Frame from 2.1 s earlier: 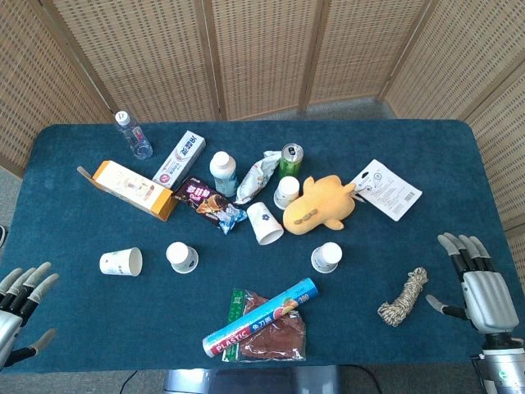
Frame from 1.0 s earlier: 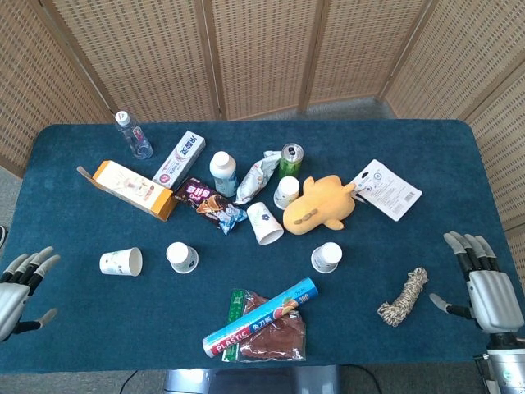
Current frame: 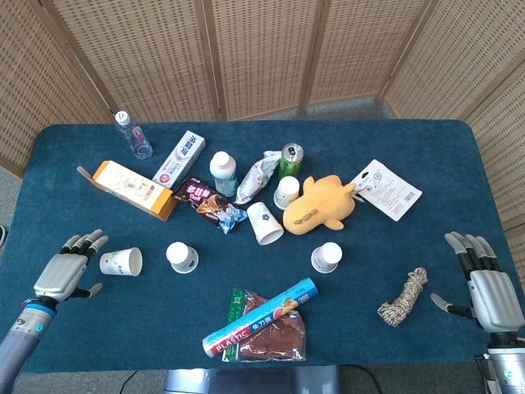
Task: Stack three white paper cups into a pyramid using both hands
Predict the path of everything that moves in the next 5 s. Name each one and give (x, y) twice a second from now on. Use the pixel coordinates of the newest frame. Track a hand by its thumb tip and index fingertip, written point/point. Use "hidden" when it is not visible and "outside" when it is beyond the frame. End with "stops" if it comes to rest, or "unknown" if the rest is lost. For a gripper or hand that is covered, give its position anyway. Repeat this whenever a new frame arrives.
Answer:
white paper cup: (121, 262) (121, 262) (121, 260) (119, 258) (108, 255) (94, 259) (89, 261) (97, 257) (107, 254) stops
left robot hand: (101, 285)/(107, 238) (115, 278)/(121, 232) (117, 275)/(124, 232) (113, 272)/(119, 234) (103, 268)/(109, 233) (92, 269)/(101, 238) (89, 270)/(97, 241) (90, 268)/(101, 235) (89, 268)/(105, 224) (82, 273)/(100, 225) (90, 272)/(107, 235)

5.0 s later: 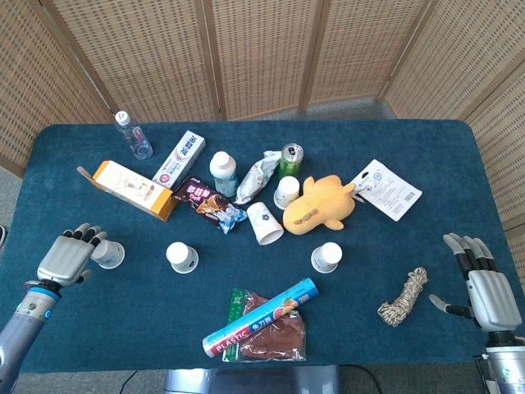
white paper cup: (107, 254) (103, 258) (128, 249) (158, 246) (178, 252) (185, 263) (191, 272) (204, 273) stops
white paper cup: (182, 258) (182, 258) (182, 258) (184, 258) (201, 269) (210, 276) (219, 278) (232, 279) (236, 278) stops
left robot hand: (90, 272)/(107, 235) (90, 268)/(102, 239) (116, 260)/(125, 231) (146, 257)/(156, 227) (167, 262)/(178, 233) (173, 273)/(186, 242) (182, 281)/(195, 250) (195, 283)/(208, 252) (194, 282)/(207, 251) (192, 280)/(205, 248) (190, 280)/(206, 243)

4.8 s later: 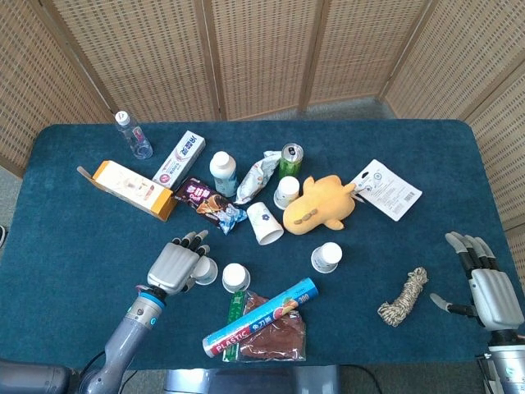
white paper cup: (326, 258) (326, 258) (326, 258) (326, 258) (326, 258) (326, 258) (326, 258) (326, 258) (325, 257) (314, 256) (284, 253)
left robot hand: (194, 281)/(208, 248) (184, 278)/(202, 236) (130, 267)/(147, 217) (87, 285)/(98, 230) (69, 301)/(75, 243) (63, 301)/(68, 242) (59, 300)/(61, 240) stops
right robot hand: (431, 295)/(446, 235) (431, 295)/(445, 235) (427, 298)/(440, 238) (422, 299)/(433, 239) (410, 299)/(416, 240) (371, 291)/(367, 235) (340, 283)/(329, 232) (329, 276)/(319, 235) (325, 267)/(321, 240) (315, 266)/(310, 240) (286, 265)/(279, 237)

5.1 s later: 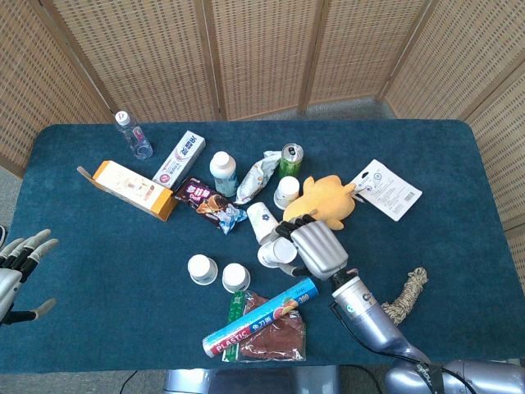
white paper cup: (277, 253) (246, 263) (226, 266) (216, 269) stops
right robot hand: (279, 264)/(272, 236) (249, 277)/(239, 246) (227, 280)/(214, 249) (215, 282)/(201, 252) (215, 282)/(200, 251) (215, 284)/(192, 240) (213, 286)/(186, 239) (215, 286)/(186, 236) (228, 275)/(202, 220) (265, 244)/(248, 189) (343, 220)/(347, 164)

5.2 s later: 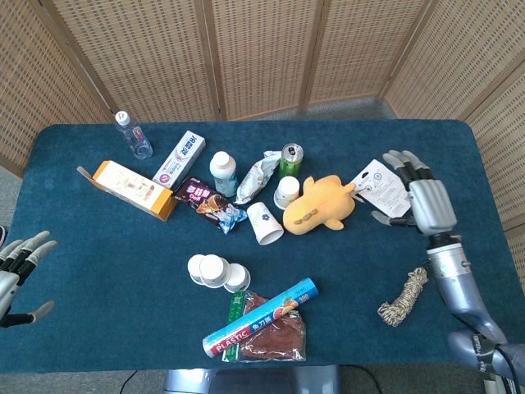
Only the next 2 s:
left robot hand: (53, 303)/(57, 243) (53, 307)/(55, 248) (45, 308)/(43, 251) (41, 305)/(37, 249) (39, 303)/(34, 247)
right robot hand: (372, 213)/(384, 156) (420, 234)/(441, 174) (431, 271)/(446, 210) (433, 294)/(441, 236) (433, 296)/(441, 238)

